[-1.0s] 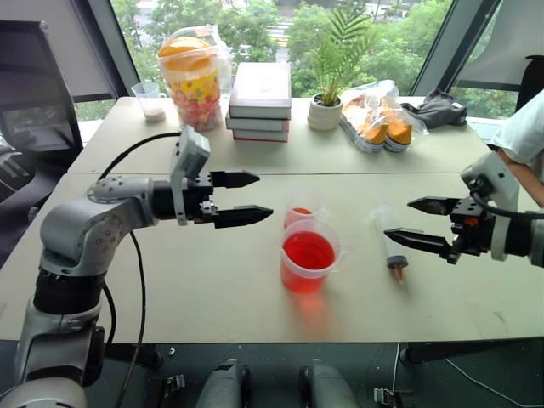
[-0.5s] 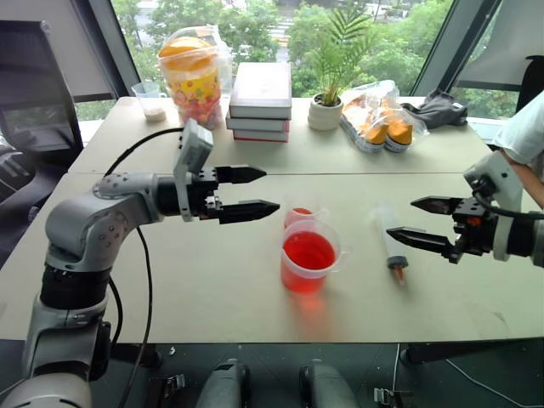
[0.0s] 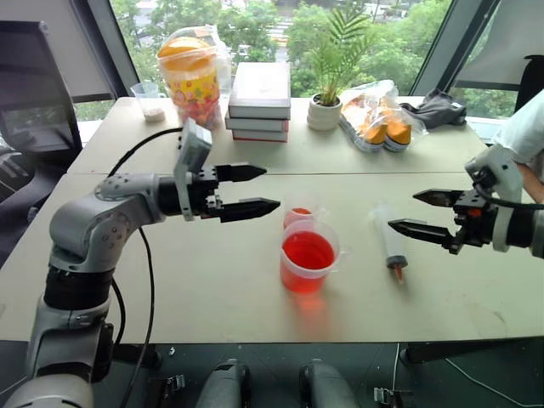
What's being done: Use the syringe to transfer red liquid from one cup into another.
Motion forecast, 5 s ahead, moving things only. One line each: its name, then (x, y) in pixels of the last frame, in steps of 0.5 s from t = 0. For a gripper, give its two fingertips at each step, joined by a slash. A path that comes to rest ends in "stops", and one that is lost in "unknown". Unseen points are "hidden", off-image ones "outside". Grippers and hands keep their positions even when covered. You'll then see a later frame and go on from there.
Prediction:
clear plastic syringe with orange tip: (391, 240) (391, 240) (391, 240) (397, 237) (382, 117) (341, 169) (318, 204) (316, 207) stops
left gripper: (280, 203)/(267, 171) (283, 205)/(270, 174) (285, 204)/(270, 173) (282, 206)/(265, 176) (275, 181)/(259, 152) (286, 176)/(273, 145) (303, 174)/(294, 145) (315, 177)/(310, 158) (327, 180)/(326, 172) (331, 172)/(331, 166) (324, 165)/(321, 144)
right gripper: (388, 223)/(412, 196) (393, 208)/(404, 200) (371, 229)/(380, 227) (374, 229)/(381, 221) (364, 105)/(377, 100) (321, 165)/(342, 153) (299, 204)/(321, 189) (297, 208)/(319, 192) stops

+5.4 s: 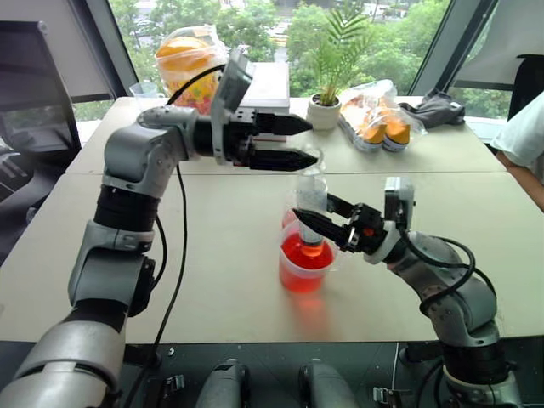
clear plastic syringe with orange tip: (312, 204) (325, 141) (313, 147) (308, 156) (307, 159) (306, 162) (305, 165) (305, 163) (329, 175) (390, 218) (407, 240)
left gripper: (318, 160)/(313, 127) (282, 155)/(274, 122) (294, 139)/(279, 109) (317, 120)/(304, 98) (320, 116)/(309, 102) (318, 120)/(308, 111) (316, 127)/(306, 119) (301, 146)/(290, 124) (285, 175)/(272, 144) (284, 190)/(271, 161) (281, 202)/(269, 173)
right gripper: (292, 209)/(314, 192) (304, 146)/(328, 131) (295, 148)/(317, 136) (291, 158)/(311, 146) (290, 161)/(310, 148) (289, 161)/(309, 149) (289, 164)/(310, 151) (289, 161)/(310, 146) (312, 169)/(332, 156) (370, 207)/(385, 196) (384, 223)/(395, 219)

